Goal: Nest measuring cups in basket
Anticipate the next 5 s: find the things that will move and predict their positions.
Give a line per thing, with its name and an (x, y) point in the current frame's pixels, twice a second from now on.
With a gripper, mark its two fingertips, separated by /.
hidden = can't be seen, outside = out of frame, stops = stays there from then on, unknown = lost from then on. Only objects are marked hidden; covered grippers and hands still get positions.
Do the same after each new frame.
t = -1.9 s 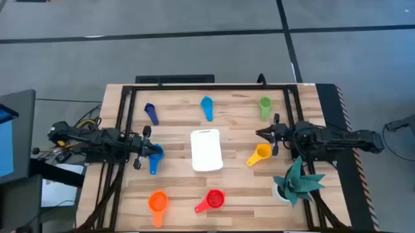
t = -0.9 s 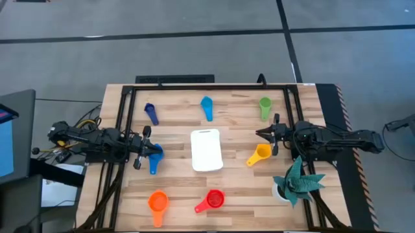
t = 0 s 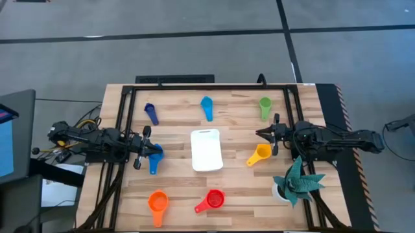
robot's left gripper: (163, 152)/(163, 152) (163, 152)/(163, 152) (163, 152)/(163, 152) (163, 152)/(163, 152) (162, 149)/(162, 149) (163, 135)/(163, 135) (164, 139)/(164, 139) (172, 140)/(172, 144) (176, 151)/(176, 155) (183, 156)/(184, 160) (182, 150)/(183, 154)
robot's right gripper: (255, 134)/(256, 131) (255, 134)/(256, 131) (255, 134)/(256, 131) (255, 134)/(256, 131) (255, 134)/(256, 131) (256, 130)/(256, 128) (257, 125)/(257, 123) (256, 131)/(256, 129) (250, 131)/(250, 129) (227, 153)/(228, 151) (215, 181)/(218, 174)

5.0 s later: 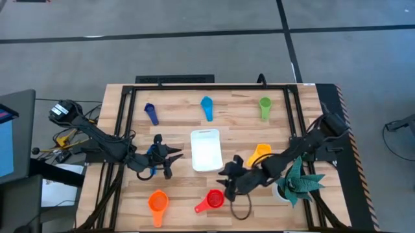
red measuring cup: (211, 201) (211, 201) (211, 201) (209, 200) (201, 197) (177, 192) (165, 192) (161, 200) (158, 205) (159, 204) (160, 203)
robot's left gripper: (182, 150)/(183, 154) (182, 150)/(183, 154) (181, 150)/(183, 154) (182, 154)/(183, 158) (169, 166)/(169, 170) (163, 155)/(163, 158) (164, 151)/(164, 154) (163, 152)/(163, 156) (163, 152)/(163, 155) (163, 150)/(164, 153) (162, 156)/(163, 159)
robot's right gripper: (215, 181)/(218, 174) (215, 195)/(217, 187) (217, 193)/(218, 188) (216, 191)/(216, 190) (199, 184)/(199, 184) (179, 178)/(179, 178) (168, 177)/(168, 177) (157, 188)/(157, 188) (157, 193)/(157, 192) (159, 193)/(157, 188) (164, 184)/(162, 176)

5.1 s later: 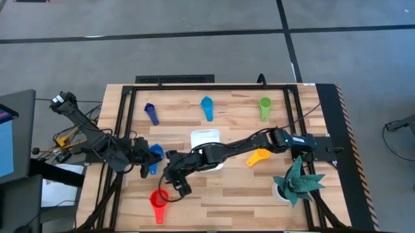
large blue measuring cup: (155, 157) (155, 157) (155, 157) (155, 157) (155, 157) (155, 157) (155, 157) (155, 157) (155, 157) (156, 157) (155, 171)
robot's left gripper: (162, 156)/(163, 159) (164, 149)/(165, 152) (168, 142)/(170, 145) (168, 133)/(171, 136) (159, 134)/(161, 136) (151, 143)/(155, 146) (149, 144)/(153, 148) (150, 141)/(154, 145) (152, 146)/(154, 147) (152, 146)/(152, 146) (154, 151)/(154, 151)
robot's right gripper: (166, 183)/(164, 176) (187, 168)/(186, 162) (208, 151)/(208, 145) (215, 147)/(215, 142) (218, 127)/(220, 124) (221, 126)/(226, 121) (219, 122)/(224, 117) (218, 128)/(221, 123) (220, 140)/(223, 134) (223, 145)/(226, 140) (227, 142)/(230, 138)

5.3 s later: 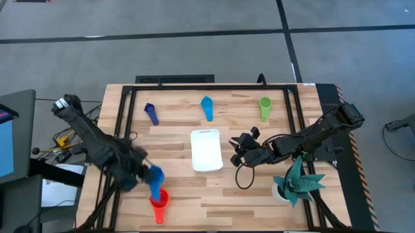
large blue measuring cup: (155, 181) (156, 195) (157, 201) stops
robot's left gripper: (152, 173)/(152, 173) (154, 193)/(154, 193) (153, 192)/(154, 193) (154, 170)/(158, 175) (181, 150)/(183, 156) (199, 141)/(201, 147) (204, 143)/(205, 149) (191, 147)/(192, 153) (168, 149)/(170, 155) (157, 173)/(160, 178) (157, 175)/(160, 180)
robot's right gripper: (229, 141)/(231, 138) (229, 142)/(232, 139) (229, 143)/(232, 140) (230, 147)/(232, 144) (231, 152)/(234, 149) (247, 151)/(250, 148) (269, 145)/(273, 143) (263, 145)/(270, 139) (263, 145)/(270, 140) (254, 147)/(260, 141) (266, 147)/(271, 142)

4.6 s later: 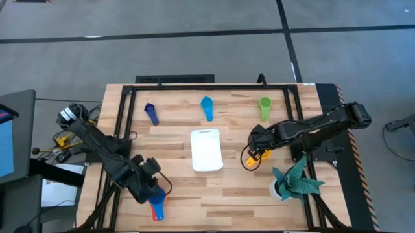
yellow measuring cup: (260, 154) (261, 154) (259, 157) (253, 158) (232, 158) (211, 157) (198, 157) (193, 158) (193, 159) (182, 159) (168, 186)
robot's left gripper: (156, 174)/(159, 180) (157, 174)/(160, 179) (159, 171)/(162, 177) (161, 167)/(164, 173) (176, 162)/(179, 168) (183, 155)/(186, 161) (189, 147)/(193, 153) (191, 143)/(194, 149) (192, 145)/(193, 145) (182, 143)/(182, 143) (166, 177)/(166, 177)
robot's right gripper: (256, 147)/(262, 141) (267, 148)/(272, 143) (266, 151)/(270, 148) (255, 147)/(256, 147) (235, 152)/(235, 152) (213, 148)/(213, 147) (197, 146)/(198, 145) (195, 148)/(195, 147) (195, 150)/(196, 149) (197, 161)/(199, 155) (198, 164)/(202, 153)

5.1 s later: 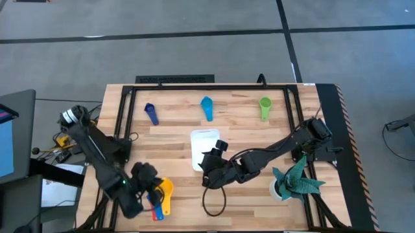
red measuring cup: (154, 201) (147, 207) (143, 208) (145, 206) (146, 205) (146, 205) (146, 205) (146, 205) (145, 205) (146, 205) hidden
large blue measuring cup: (155, 201) (148, 207) hidden (143, 207) (143, 205) (143, 205) (143, 205) (143, 206) (143, 206) (143, 206) hidden
yellow measuring cup: (165, 193) (159, 200) (152, 206) (147, 208) stops
robot's left gripper: (164, 181)/(164, 181) (157, 190)/(157, 190) (149, 195)/(149, 195) (145, 194)/(145, 195) (143, 187)/(145, 191) (147, 194)/(148, 199) (148, 190)/(148, 191) (152, 182)/(152, 182) (149, 195)/(149, 195) (151, 195)/(151, 196) (164, 216)/(164, 216)
robot's right gripper: (198, 164)/(202, 153) (198, 162)/(202, 152) (197, 160)/(201, 150) (197, 160)/(201, 150) (197, 160)/(201, 150) (199, 158)/(203, 149) (201, 157)/(204, 150) (202, 155)/(204, 150) (202, 155)/(204, 150) (202, 156)/(204, 151) (202, 158)/(204, 153)

